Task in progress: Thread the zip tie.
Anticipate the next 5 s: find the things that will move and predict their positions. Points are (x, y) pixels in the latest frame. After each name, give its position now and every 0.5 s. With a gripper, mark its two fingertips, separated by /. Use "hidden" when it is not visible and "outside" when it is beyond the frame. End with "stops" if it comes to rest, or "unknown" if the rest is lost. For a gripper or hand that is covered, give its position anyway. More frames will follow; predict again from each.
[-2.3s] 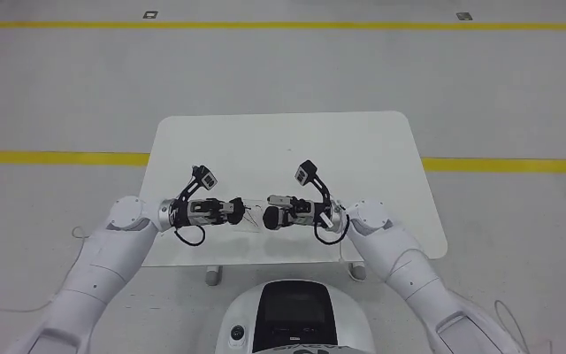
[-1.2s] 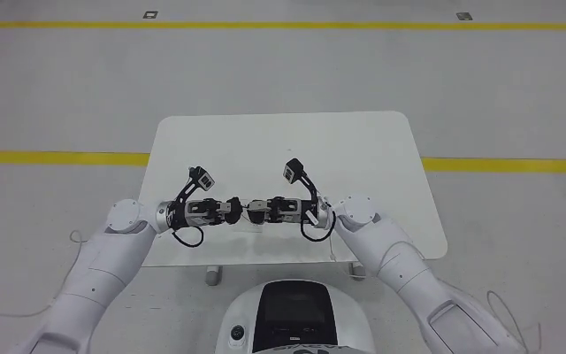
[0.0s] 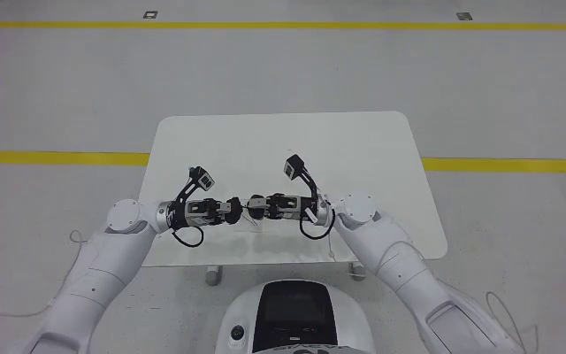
robot's right gripper: (247, 203)/(247, 206) (246, 205)/(246, 207) (246, 206)/(246, 206) (246, 206)/(246, 206) (246, 208)/(246, 209) (246, 209)/(246, 209) (248, 208)/(248, 209) (248, 210)/(248, 211) (246, 211)/(246, 211) (246, 212)/(246, 212) (254, 201)/(255, 215)

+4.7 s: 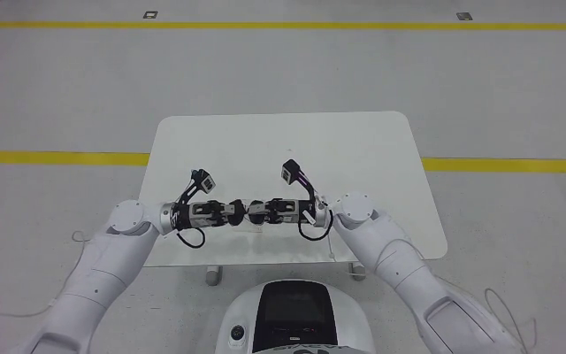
black plastic part: (236, 212) (233, 205) (227, 196) (212, 187) (205, 178) stops
robot's left gripper: (245, 210)/(245, 210) (243, 208)/(243, 208) (232, 185)/(232, 185) (222, 186)/(222, 186) (212, 173)/(212, 173) stops
robot's right gripper: (247, 211)/(247, 211) (261, 197)/(261, 216) (262, 196)/(262, 217) (262, 196)/(262, 217) (262, 196)/(262, 217) (262, 196)/(262, 217) (258, 192)/(263, 211) (249, 189)/(268, 206) (235, 186)/(272, 193) (232, 193)/(273, 192) (229, 207)/(272, 197)

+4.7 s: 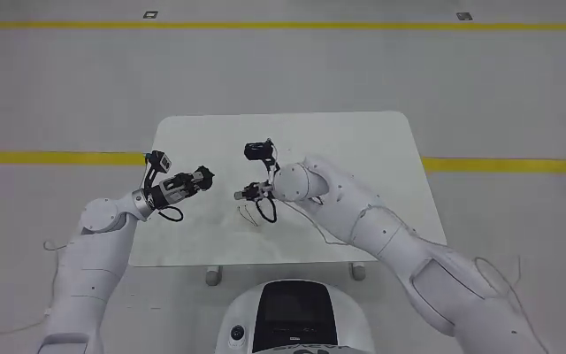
robot's right gripper: (232, 197)/(274, 189) (229, 207)/(272, 197) (222, 213)/(262, 201) (224, 215)/(264, 201) (235, 217)/(252, 211) (251, 218)/(251, 218) (256, 219)/(256, 219) (253, 217)/(254, 217) (253, 218)/(255, 217) stops

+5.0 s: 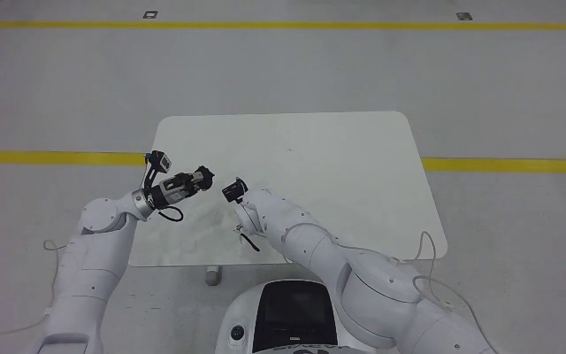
black zip tie: hidden hidden hidden (241, 198) (239, 191) (247, 188) (243, 181) (234, 170) (228, 167) (223, 164) (218, 163)
robot's right gripper: (253, 223)/(259, 218) (258, 221)/(258, 221) (253, 214)/(253, 213) (239, 197)/(239, 196) (238, 193)/(238, 193) (246, 193)/(247, 193) (237, 176)/(238, 176) (230, 168)/(230, 168) (219, 162)/(220, 162) (223, 161)/(224, 160) (215, 160)/(216, 159)

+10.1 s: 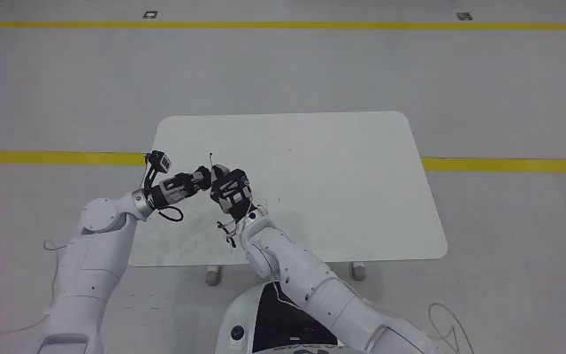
black plastic part: (203, 178) (203, 178) (203, 178) (203, 178) (196, 175) (189, 173) (186, 175) (193, 179) (197, 183) stops
black zip tie: (211, 172) (212, 173) (213, 173) (214, 177) (205, 170) (197, 164) (193, 161) (198, 164) (202, 168) stops
robot's left gripper: (212, 173)/(212, 173) (212, 173)/(212, 173) (212, 173)/(212, 173) (212, 173)/(212, 173) (212, 173)/(212, 173) (193, 167)/(193, 166) (193, 166)/(193, 166) (203, 175)/(202, 174) (206, 179)/(206, 178) stops
robot's right gripper: (211, 168)/(211, 167) (212, 169)/(212, 169) (212, 170)/(212, 170) (204, 177)/(239, 160) (206, 184)/(254, 159) (206, 197)/(252, 160) (203, 208)/(239, 166) (199, 215)/(233, 170) (201, 209)/(237, 165) (201, 202)/(228, 169) (203, 193)/(218, 174)

